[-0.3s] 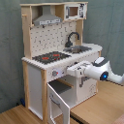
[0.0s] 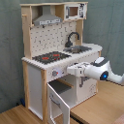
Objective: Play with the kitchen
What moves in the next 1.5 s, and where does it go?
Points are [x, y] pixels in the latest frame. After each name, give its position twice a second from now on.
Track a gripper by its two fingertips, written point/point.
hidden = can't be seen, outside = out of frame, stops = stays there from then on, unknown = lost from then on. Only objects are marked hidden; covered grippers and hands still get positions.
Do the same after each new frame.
gripper: [68, 66]/[75, 64] [69, 68]/[76, 65] [72, 69]/[79, 67] [75, 70]/[82, 68]

